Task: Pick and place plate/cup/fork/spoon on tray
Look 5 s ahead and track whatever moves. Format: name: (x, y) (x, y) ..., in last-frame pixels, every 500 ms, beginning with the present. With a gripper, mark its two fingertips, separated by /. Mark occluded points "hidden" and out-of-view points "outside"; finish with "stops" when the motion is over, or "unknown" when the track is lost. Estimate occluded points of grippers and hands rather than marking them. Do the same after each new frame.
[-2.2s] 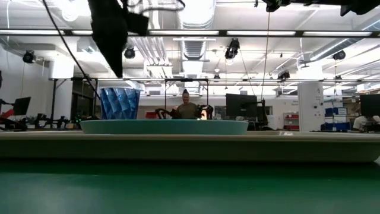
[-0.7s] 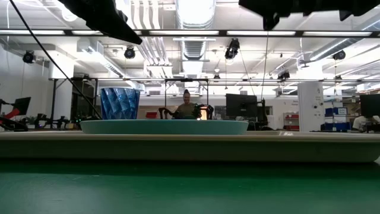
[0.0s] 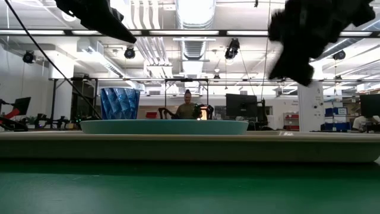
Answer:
metal spoon: hidden hidden hidden hidden hidden hidden hidden (292, 71) (243, 18) (245, 44) (266, 69)
robot's left gripper: (135, 39)/(133, 38) (132, 35)/(131, 34) (133, 34)/(132, 33) (134, 32)/(133, 31) (134, 33)/(133, 32) (135, 34)/(134, 32) (141, 27)/(140, 26) (160, 28)/(160, 26) (189, 24)/(191, 21) (172, 5)/(173, 3) outside
robot's right gripper: (252, 86)/(252, 87) (339, 110)/(340, 110) (347, 112)/(351, 113) (343, 129)/(350, 131) (339, 156)/(348, 157) (344, 160)/(347, 160) (325, 136)/(325, 136) (264, 78)/(264, 79) (226, 32)/(226, 32) (221, 57)/(222, 57) (242, 88)/(243, 88)

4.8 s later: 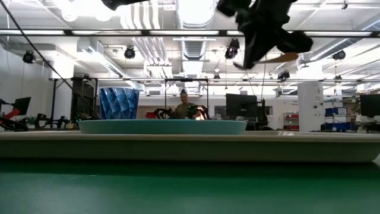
metal spoon: (266, 61) (266, 83) (266, 105) (265, 123) (263, 133) stops
robot's left gripper: outside outside outside outside outside outside (134, 3)/outside (135, 17)/(134, 15) (132, 13)/(132, 10) stops
robot's right gripper: (235, 77)/(235, 77) (241, 97)/(241, 97) (251, 113)/(251, 113) (245, 133)/(245, 133) (241, 144)/(243, 144) (233, 116)/(244, 118) (203, 79)/(209, 82) (196, 92)/(201, 94) (178, 113)/(183, 114) (178, 129)/(182, 129) (184, 129)/(185, 128)

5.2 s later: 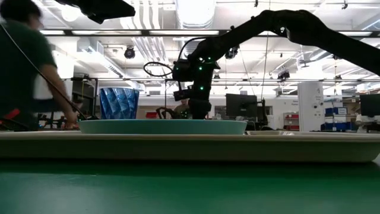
metal fork: hidden hidden hidden hidden hidden (205, 109) (223, 72) (281, 54) (308, 83) (307, 109) (295, 124)
robot's right gripper: (186, 130)/(185, 128) (188, 134)/(187, 132) (188, 138)/(188, 136) (188, 138)/(188, 137) (188, 137)/(187, 137) (188, 115)/(188, 115) (215, 80)/(215, 80) (267, 66)/(266, 66) (288, 94)/(288, 94) (276, 113)/(276, 113) (267, 127)/(267, 127)

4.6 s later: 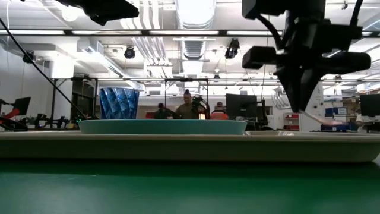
metal fork: (306, 114) (292, 126) (287, 134) stops
robot's left gripper: (136, 13)/(135, 11) (136, 15)/(135, 13) (136, 15)/(135, 13) (136, 15)/(136, 13) (136, 15)/(135, 13) (136, 15)/(135, 13) (135, 16)/(135, 14) (136, 15)/(135, 13) (138, 5)/(138, 3) (139, 10)/(139, 9) (139, 9)/(139, 8)
robot's right gripper: (277, 117)/(277, 117) (268, 131)/(268, 131) (271, 144)/(270, 144) (269, 145)/(269, 145) (272, 144)/(265, 144) (254, 106)/(241, 103) (218, 82)/(221, 83) (241, 108)/(241, 108) (234, 115)/(234, 115) (221, 120)/(221, 120) (222, 125)/(222, 125)

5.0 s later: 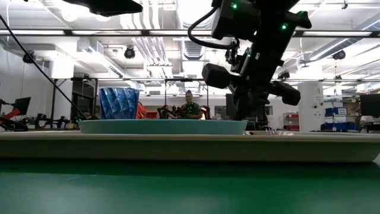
robot's right gripper: (222, 125)/(222, 125) (226, 131)/(226, 131) (227, 132)/(227, 132) (230, 133)/(230, 133) (231, 133)/(231, 133) (206, 126)/(206, 126) (207, 130)/(207, 130) (226, 134)/(226, 134) (227, 135)/(227, 135) (233, 117)/(233, 117) (253, 125)/(253, 125)

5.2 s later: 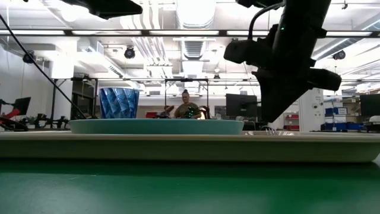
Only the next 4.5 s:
robot's right gripper: (250, 125)/(251, 125) (245, 135)/(253, 136) (246, 141)/(254, 142) (245, 141)/(253, 142) (245, 142)/(254, 143) (241, 137)/(248, 138) stops

